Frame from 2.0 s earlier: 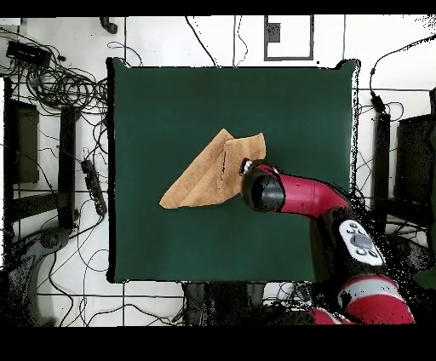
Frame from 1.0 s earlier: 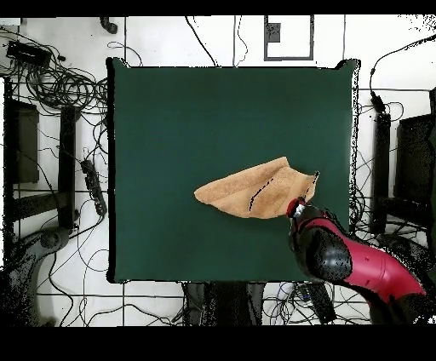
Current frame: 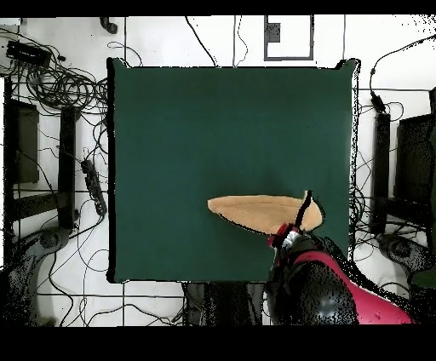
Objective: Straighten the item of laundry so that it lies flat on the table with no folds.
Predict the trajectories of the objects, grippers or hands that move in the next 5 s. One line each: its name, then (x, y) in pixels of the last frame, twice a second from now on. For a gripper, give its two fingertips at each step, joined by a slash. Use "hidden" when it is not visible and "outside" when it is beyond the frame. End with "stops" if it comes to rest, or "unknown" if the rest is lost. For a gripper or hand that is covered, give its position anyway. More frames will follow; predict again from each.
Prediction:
tan towel: (269, 215) (271, 225) (266, 223) (249, 208) (241, 202) (237, 198) (230, 188) (223, 176) (219, 158) (218, 144) (218, 140)
gripper: (299, 229)/(299, 229) (295, 236)/(295, 236) (283, 233)/(283, 233) (259, 203)/(259, 203) (252, 195)/(252, 195) (240, 182)/(240, 182) (222, 169)/(222, 169) (216, 152)/(216, 152) (216, 128)/(216, 128) (211, 121)/(224, 125) (207, 122)/(222, 126)

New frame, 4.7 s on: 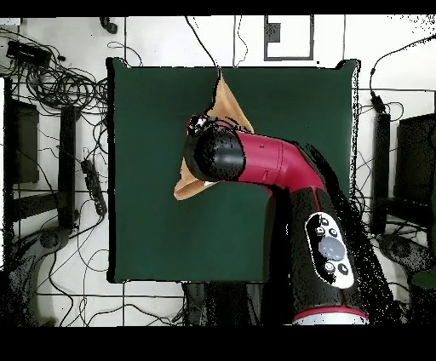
gripper: (209, 121)/(224, 126) (205, 121)/(220, 126) (201, 120)/(216, 124) (202, 134)/(216, 137) (207, 144)/(221, 147) (216, 148)/(230, 150) (241, 142)/(254, 146) (250, 142)/(262, 146) (240, 155)/(252, 159) stops

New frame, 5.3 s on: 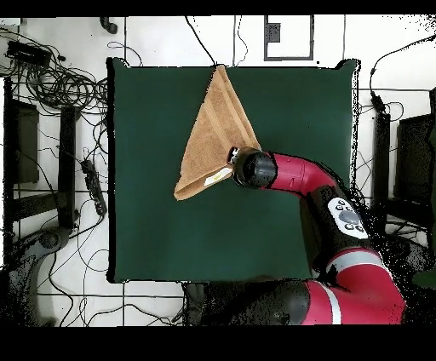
gripper: (238, 154)/(250, 158) (245, 149)/(258, 153) (245, 147)/(258, 150) (241, 152)/(253, 155) (241, 152)/(253, 155) (249, 156)/(254, 157) (253, 158)/(253, 158) (252, 159)/(254, 159) (252, 158)/(264, 162) (265, 166)/(277, 170) (265, 167)/(276, 170)

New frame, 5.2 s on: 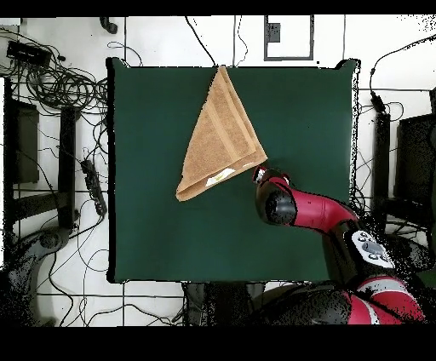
gripper: (265, 166)/(276, 170) (262, 166)/(274, 170) (252, 162)/(264, 165) (250, 163)/(262, 167) (247, 168)/(259, 171) (247, 167)/(258, 171) (249, 167)/(254, 169) (252, 168)/(252, 168) (254, 170)/(254, 170) (261, 192)/(261, 192) (262, 212)/(263, 212)

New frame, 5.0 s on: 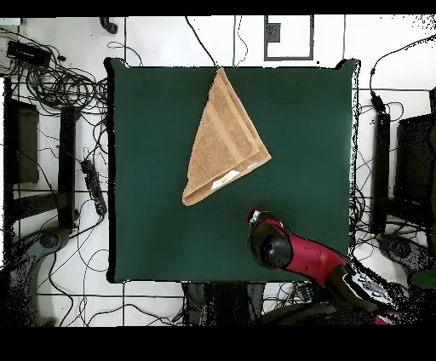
gripper: (261, 211)/(263, 211) (251, 207)/(262, 212) (247, 199)/(259, 203) (247, 187)/(259, 192) (254, 169)/(267, 174) (258, 158)/(270, 163) (254, 160)/(266, 165) (252, 160)/(264, 165) (255, 161)/(261, 163) (258, 162)/(258, 162) (259, 165)/(259, 165)

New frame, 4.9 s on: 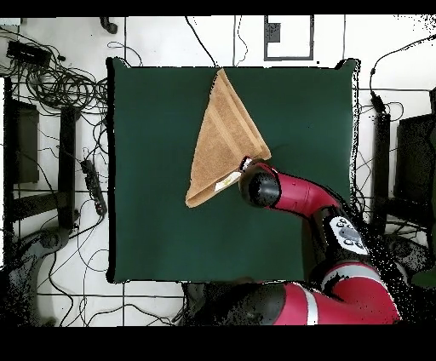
tan towel: (223, 144) (231, 151) (247, 176) (248, 179) (252, 185) (262, 200) (264, 203) stops
gripper: (258, 163)/(258, 163) (264, 172)/(264, 172) (275, 199)/(275, 199) (275, 204)/(275, 204) (276, 208)/(276, 208) (290, 225)/(290, 225) (288, 229)/(298, 237) (282, 232)/(292, 239) (269, 222)/(281, 228) (271, 210)/(283, 216) (277, 197)/(290, 203)

